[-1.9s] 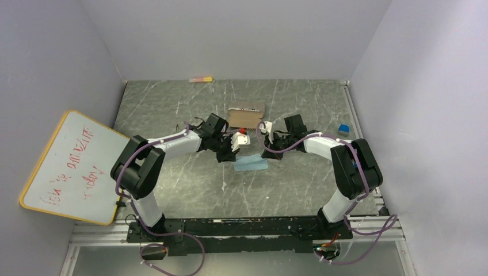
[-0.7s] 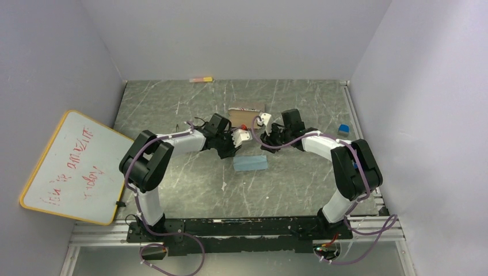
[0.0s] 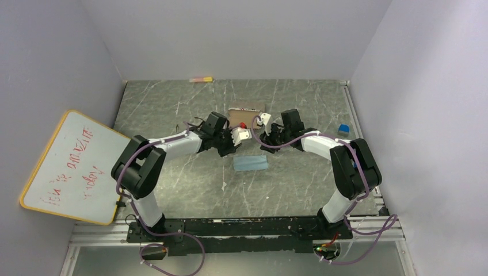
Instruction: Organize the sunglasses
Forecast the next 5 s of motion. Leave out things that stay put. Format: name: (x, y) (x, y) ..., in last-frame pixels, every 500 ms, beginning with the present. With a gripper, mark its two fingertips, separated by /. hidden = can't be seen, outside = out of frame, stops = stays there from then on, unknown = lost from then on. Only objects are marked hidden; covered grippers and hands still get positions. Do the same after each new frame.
light blue cleaning cloth: (251, 163) (251, 163) (251, 163) (251, 163) (251, 163) (251, 163) (251, 163) (251, 163) (251, 163) (250, 154) (247, 141)
robot's left gripper: (235, 149)/(236, 152) (237, 158)/(237, 160) (237, 164)/(237, 166) (237, 164)/(237, 166) (234, 147)/(235, 151) (237, 156)/(237, 161) (237, 157)/(237, 158) (237, 157)/(237, 158) (239, 159)/(239, 159) (238, 148)/(238, 148) (236, 136)/(236, 136)
robot's right gripper: (261, 148)/(264, 142) (261, 147)/(264, 141) (264, 145)/(267, 139) (263, 147)/(266, 141) (263, 153)/(266, 146) (263, 156)/(266, 150) (263, 157)/(265, 151) (263, 158)/(265, 154) (264, 156)/(264, 156) (263, 149)/(264, 149) (259, 134)/(260, 134)

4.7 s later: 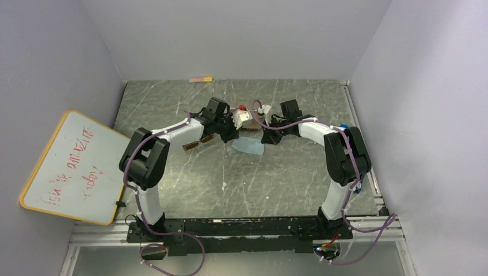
light blue cleaning cloth: (249, 146) (245, 137) (244, 133) (245, 129) (245, 126) (246, 123) stops
robot's left gripper: (239, 137)/(239, 137) (235, 130)/(235, 130) (234, 125)/(234, 125) (234, 122)/(234, 122) (234, 117)/(234, 117) (233, 116)/(233, 116) (233, 115)/(233, 115) (232, 114)/(232, 114) (232, 116)/(232, 116) (231, 116)/(232, 118) (229, 118)/(230, 120)
robot's right gripper: (262, 142)/(262, 142) (259, 133)/(259, 133) (258, 128)/(258, 128) (258, 124)/(258, 124) (259, 121)/(259, 121) (260, 120)/(260, 120) (260, 119)/(260, 119) (259, 119)/(259, 119) (259, 120)/(259, 119) (258, 122)/(260, 120) (255, 124)/(259, 122)

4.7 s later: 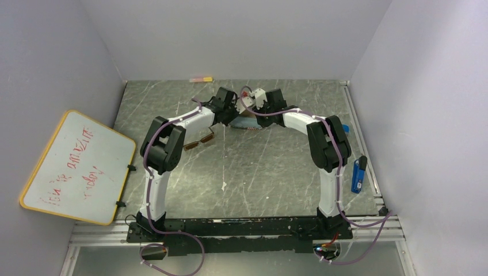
brown sunglasses: (197, 140) (197, 140) (197, 140) (197, 140) (197, 140) (197, 140) (198, 139) (200, 139) (220, 148) (226, 154) hidden
robot's left gripper: (230, 117)/(231, 119) (228, 118)/(229, 120) (227, 117)/(229, 120) (216, 112)/(227, 129) (206, 125)/(214, 136) (202, 134)/(208, 142) (202, 138)/(204, 141) (207, 139)/(207, 139) (226, 150)/(226, 151) (232, 157)/(232, 157) (236, 161)/(236, 161)
robot's right gripper: (257, 123)/(260, 121) (255, 124)/(258, 121) (256, 121)/(261, 118) (248, 122)/(257, 112) (244, 131)/(256, 115) (244, 130)/(257, 115) (244, 131)/(257, 115) (243, 133)/(254, 117) (245, 130)/(258, 115) (239, 137)/(250, 122) (229, 154)/(234, 139)

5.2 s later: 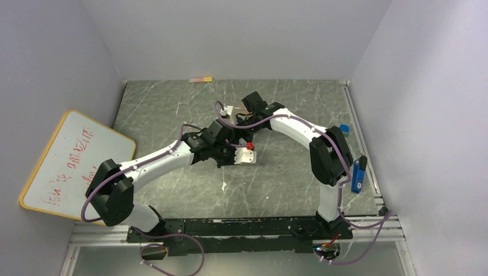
brown sunglasses: hidden hidden hidden hidden hidden hidden (237, 137) (237, 141) (237, 147) (237, 152) (238, 155)
robot's left gripper: (237, 162)/(237, 162) (240, 173)/(240, 173) (245, 183)/(245, 183) (243, 174)/(243, 174) (241, 164)/(241, 165) (243, 146)/(243, 146) (241, 139)/(241, 139) (245, 143)/(245, 143) (244, 148)/(244, 148) (245, 154)/(245, 154) (246, 157)/(246, 157)
robot's right gripper: (231, 155)/(235, 140) (236, 114)/(245, 98) (229, 135)/(235, 119) (241, 153)/(242, 137) (242, 160)/(242, 145) (273, 116)/(287, 100) (285, 148)/(287, 126) (259, 164)/(253, 144) (255, 158)/(250, 139) stops

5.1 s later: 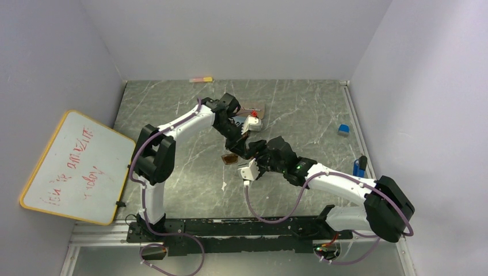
brown sunglasses: (238, 156) (237, 156) (237, 153) (236, 142) (237, 147) (235, 140) (234, 132) (238, 121) (242, 116) stops
robot's left gripper: (246, 157)/(246, 157) (245, 157)/(245, 157) (245, 144)/(244, 153) (218, 120)/(222, 131) (208, 127)/(212, 137) (208, 124)/(212, 134) (208, 124)/(213, 134) (209, 127)/(213, 138) stops
robot's right gripper: (252, 156)/(249, 144) (252, 156)/(248, 146) (251, 156)/(248, 146) (249, 142)/(248, 131) (251, 154)/(251, 145) (249, 157)/(249, 147) (248, 139)/(249, 128) (249, 127)/(250, 117) (252, 123)/(254, 113) stops

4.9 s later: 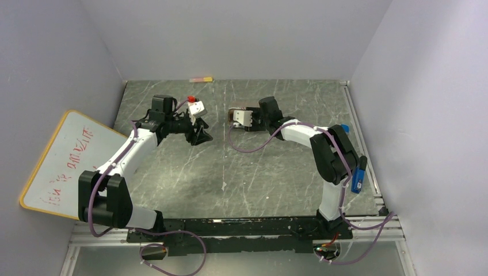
robot's left gripper: (209, 127)/(213, 138) (209, 128)/(213, 138) (209, 128)/(213, 139) (210, 129)/(213, 139) (210, 127)/(214, 137) (215, 99)/(222, 109) (225, 99)/(232, 104) (227, 103)/(233, 108) (231, 108)/(237, 113) stops
robot's right gripper: (254, 122)/(255, 112) (255, 123)/(255, 114) (255, 126)/(256, 116) (255, 128)/(256, 115) (254, 125)/(256, 110) (255, 121)/(261, 107) (270, 116)/(273, 113) (264, 123)/(266, 120) (262, 123)/(265, 120) (264, 119)/(267, 116) (262, 135)/(264, 132)

